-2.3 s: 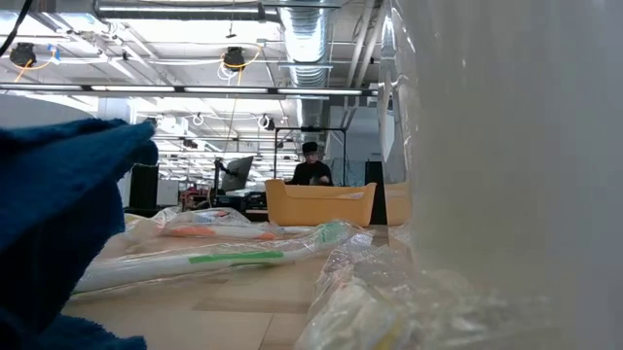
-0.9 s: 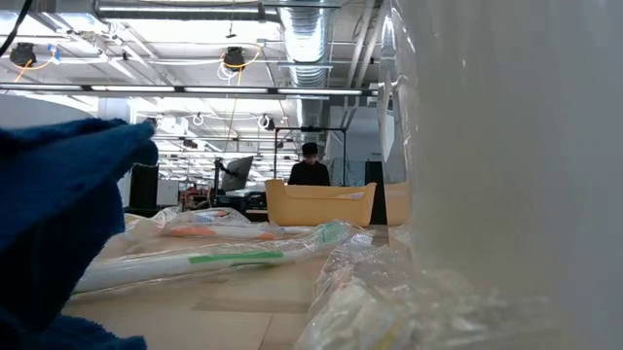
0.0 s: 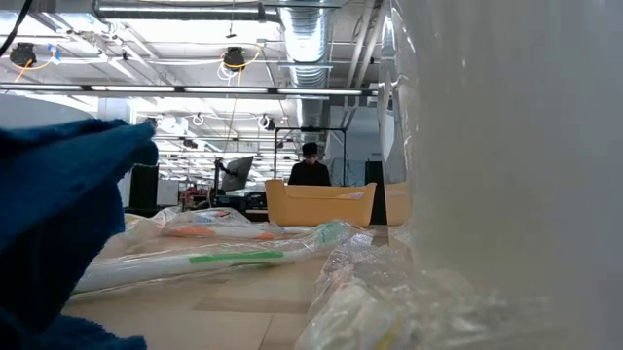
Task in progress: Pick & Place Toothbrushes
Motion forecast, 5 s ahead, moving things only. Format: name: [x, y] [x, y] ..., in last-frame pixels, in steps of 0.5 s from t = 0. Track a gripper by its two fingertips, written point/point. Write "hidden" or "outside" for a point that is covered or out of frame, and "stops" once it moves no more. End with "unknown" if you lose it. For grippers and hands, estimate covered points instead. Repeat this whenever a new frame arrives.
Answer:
robot's left gripper: outside outside outside outside outside outside outside outside [308, 17]/outside [303, 95]/[302, 81] [301, 105]/[298, 101]
robot's right gripper: outside outside outside outside outside [493, 23]/[492, 31] outside outside outside outside outside

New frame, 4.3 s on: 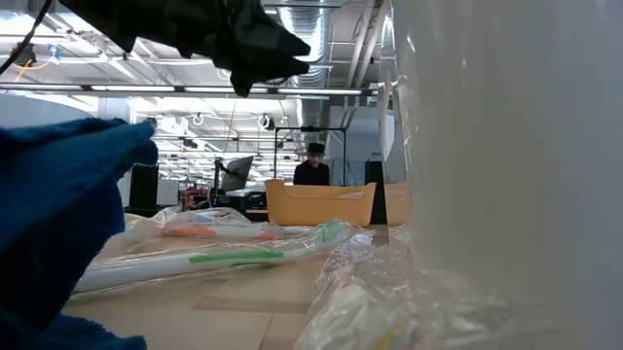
blue and white toothbrush: [284, 229] [284, 229] [284, 229] [284, 229] [284, 229] [284, 229] [284, 229] [288, 227] [309, 216] [328, 199] [340, 156]
plastic-wrapped blue toothbrush: [212, 218] [212, 218] [212, 218] [212, 218] [212, 218] [212, 218] [213, 218] [217, 219] [233, 216] [254, 210] [300, 189]
robot's left gripper: [309, 65]/[310, 50] [301, 102]/[297, 93] [292, 129]/[291, 128] [292, 133]/[289, 136] [296, 197]/[287, 200] [279, 197]/[269, 196] [285, 185]/[273, 185] [280, 233]/[268, 238] [282, 234]/[281, 235] [332, 194]/[332, 194] [375, 131]/[376, 131]
robot's right gripper: outside outside outside [356, 28]/[357, 33] [365, 55]/[367, 59] [365, 56]/[367, 59] [369, 63]/[370, 67] [369, 65]/[371, 68] [370, 66]/[372, 69] [371, 68]/[373, 71] [373, 71]/[374, 75]

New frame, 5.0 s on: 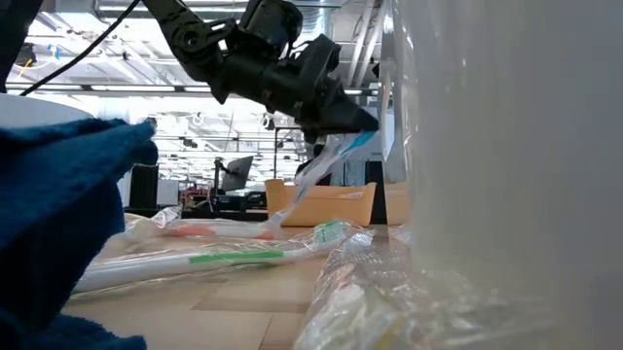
blue and white toothbrush: [341, 153] [338, 151] [277, 111] [178, 69] [60, 41] [15, 44] hidden hidden hidden hidden hidden
plastic-wrapped blue toothbrush: [303, 188] [281, 220] [278, 225] stops
robot's left gripper: [377, 128]/[377, 127] [379, 119]/[379, 119] [302, 105]/[302, 105] [222, 77]/[221, 76] [75, 50]/[74, 48] outside outside outside [15, 129]/outside [181, 67]/[171, 49] [221, 118]/[220, 106]
robot's right gripper: [373, 72]/[374, 75] [374, 74]/[375, 77] [375, 76]/[377, 79] [376, 77]/[377, 80] [374, 75]/[376, 78] [372, 71]/[373, 74] [372, 70]/[372, 73] [372, 70]/[372, 73] [372, 70]/[372, 73] [371, 70]/[372, 73] [365, 56]/[365, 57]

